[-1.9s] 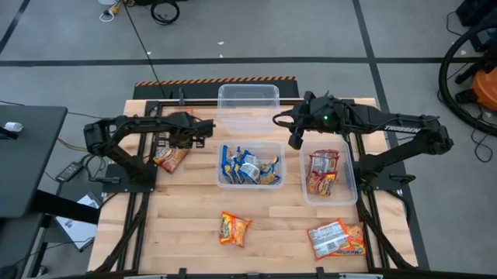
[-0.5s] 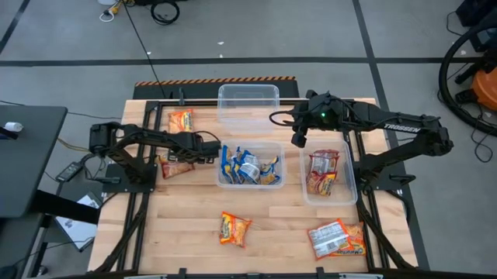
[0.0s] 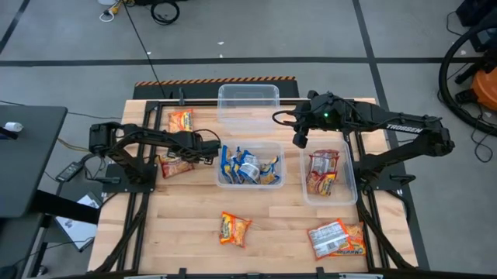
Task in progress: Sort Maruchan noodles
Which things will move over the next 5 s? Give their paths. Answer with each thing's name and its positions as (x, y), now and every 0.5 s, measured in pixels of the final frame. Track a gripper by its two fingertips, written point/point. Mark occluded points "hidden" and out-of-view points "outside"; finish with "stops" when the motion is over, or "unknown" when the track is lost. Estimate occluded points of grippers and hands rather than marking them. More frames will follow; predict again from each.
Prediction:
red noodle packet: (175, 163) (174, 163) (174, 163) (174, 163) (175, 163) (176, 158) (186, 160) (204, 171) (216, 174) (228, 176) (256, 176)
robot's left gripper: (191, 157)/(192, 157) (187, 154)/(188, 154) (186, 153)/(194, 155) (185, 158)/(193, 160) (184, 160)/(185, 161) (181, 148)/(181, 148) (190, 140)/(190, 140) (208, 168)/(208, 168) (229, 179)/(229, 179) (233, 176)/(233, 177) (230, 167)/(226, 175)
robot's right gripper: (284, 121)/(286, 114) (290, 118)/(293, 110) (292, 120)/(295, 112) (292, 120)/(295, 112) (292, 119)/(295, 112) (283, 126)/(284, 118) (246, 148)/(247, 131) (220, 177)/(219, 157) (229, 189)/(227, 172) (228, 182)/(228, 174) (229, 178)/(229, 176)

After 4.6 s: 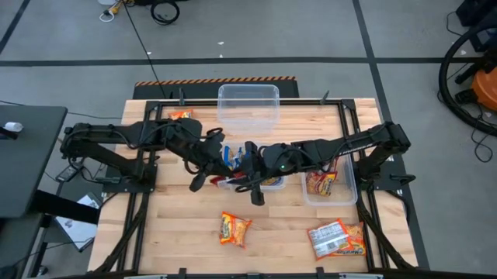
red noodle packet: (230, 177) (260, 176) (290, 176) (321, 175) (323, 185) (326, 189) stops
orange noodle packet: (235, 229) (235, 229) (235, 229) (235, 229) (235, 229) (235, 229) (235, 229) (235, 229) (235, 229) (235, 229) (236, 215)
robot's left gripper: (233, 176)/(233, 177) (225, 164)/(221, 173) (204, 136)/(201, 149) (225, 128)/(227, 139) (247, 146)/(248, 157) (245, 159)/(245, 170) (243, 214)/(244, 225) (225, 240)/(224, 252) (225, 239)/(223, 249) (226, 237)/(225, 241) (228, 223)/(228, 223)
robot's right gripper: (228, 181)/(227, 175) (233, 177)/(232, 175) (298, 168)/(297, 167) (323, 171)/(323, 170) (316, 183)/(316, 183) (321, 191)/(322, 186) (325, 174)/(324, 166) (317, 156)/(319, 147) (312, 163)/(313, 154) (308, 165)/(309, 156) (298, 167)/(298, 157)

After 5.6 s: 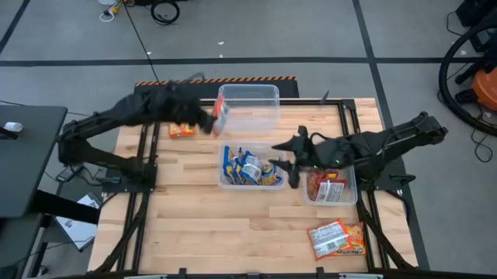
orange noodle packet: (220, 115) (235, 95) (235, 106) (232, 106) (232, 108) (241, 117) stops
robot's left gripper: (217, 119)/(217, 119) (234, 93)/(234, 93) (232, 105)/(232, 105) (229, 107)/(230, 107) (227, 107)/(233, 108) (230, 107)/(230, 107) (212, 92)/(214, 93) (174, 110)/(181, 115) (169, 136)/(177, 139) (166, 134)/(175, 139) (176, 136)/(177, 137)
robot's right gripper: (268, 160)/(272, 147) (271, 131)/(276, 120) (274, 128)/(278, 116) (275, 119)/(280, 108) (276, 114)/(281, 104) (276, 117)/(281, 107) (283, 129)/(288, 120) (286, 141)/(290, 131) (286, 144)/(290, 134) (286, 145)/(289, 135) (283, 137)/(287, 127)

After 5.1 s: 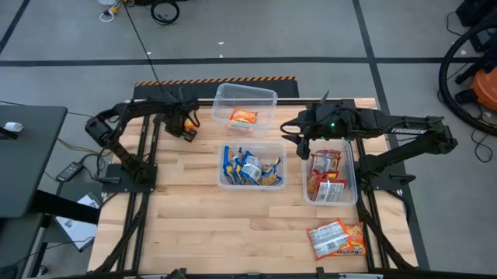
orange noodle packet: (184, 122) (195, 101) (203, 99) (229, 120) (230, 130) (226, 137) (230, 131) (250, 99) (267, 101) (265, 107) (264, 112)
robot's left gripper: (176, 136)/(176, 136) (180, 115)/(180, 115) (203, 118)/(203, 118) (223, 140)/(223, 140) (233, 147)/(233, 147) (234, 145)/(234, 146) (225, 113)/(227, 118) (197, 52)/(204, 60) (227, 74)/(230, 83) (239, 93)/(241, 100) (235, 102)/(236, 109)
robot's right gripper: (282, 136)/(285, 124) (258, 121)/(261, 104) (232, 127)/(231, 110) (233, 137)/(230, 124) (238, 141)/(234, 132) (237, 140)/(237, 138) (241, 134)/(241, 134) (266, 101)/(266, 101) (268, 97)/(268, 97) (266, 101)/(266, 101) (266, 105)/(267, 105)

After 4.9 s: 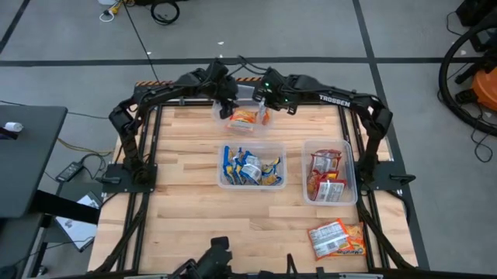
orange noodle packet: (243, 119) (244, 119) (243, 119) (243, 119) (241, 117) (237, 118) (235, 121) (234, 121) (234, 119) (236, 105) (247, 92)
orange noodle packet: (263, 112) (266, 111) (263, 112) (264, 114) (260, 109) (257, 109) (255, 115) stops
clear plastic container: (244, 109) (246, 108) (245, 109) (245, 109) (241, 108) (238, 110) (234, 114) stops
robot's left gripper: (237, 100)/(239, 107) (231, 110)/(232, 116) (237, 105)/(237, 111) (248, 108)/(252, 112) (242, 111)/(247, 114) (239, 113)/(244, 117) (232, 119)/(240, 123) (233, 123)/(239, 126) (235, 119)/(235, 119) (237, 101)/(237, 101) (250, 86)/(250, 87)
robot's right gripper: (266, 105)/(266, 105) (270, 104)/(272, 105) (259, 102)/(265, 103) (264, 103)/(270, 103) (270, 93)/(276, 94) (269, 95)/(275, 95) (269, 97)/(275, 97) (269, 97)/(275, 97) (269, 98)/(275, 97) (275, 101)/(281, 98) (274, 102)/(279, 99)

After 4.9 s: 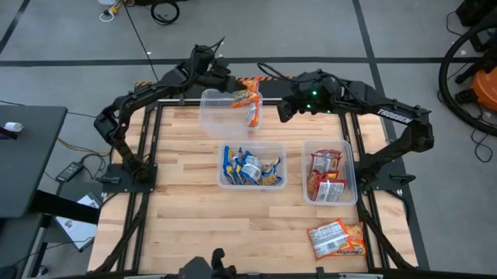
orange noodle packet: (246, 93) (253, 89) (259, 85) (260, 87) (255, 95) (250, 103) (249, 110) (263, 113) (265, 114) stops
orange noodle packet: (253, 113) (253, 113) (253, 113) (253, 115) (253, 115) (253, 115) (257, 116) (273, 118) stops
clear plastic container: (231, 113) (231, 113) (231, 113) (231, 113) (231, 113) (231, 113) (235, 113) (251, 115) (253, 114) stops
robot's left gripper: (246, 89)/(246, 89) (260, 85)/(260, 85) (261, 84)/(261, 84) (259, 85)/(259, 87) (225, 79)/(229, 86) (193, 91)/(199, 97) (199, 106)/(204, 110) (221, 109)/(226, 114) (223, 109)/(228, 115) (240, 108)/(243, 114) (238, 108)/(241, 114)
robot's right gripper: (276, 102)/(282, 99) (267, 90)/(276, 88) (265, 88)/(270, 88) (267, 90)/(268, 90) (245, 100)/(245, 100) (243, 108)/(243, 108) (250, 109)/(251, 109) (265, 110)/(266, 110) (266, 112)/(267, 112) stops

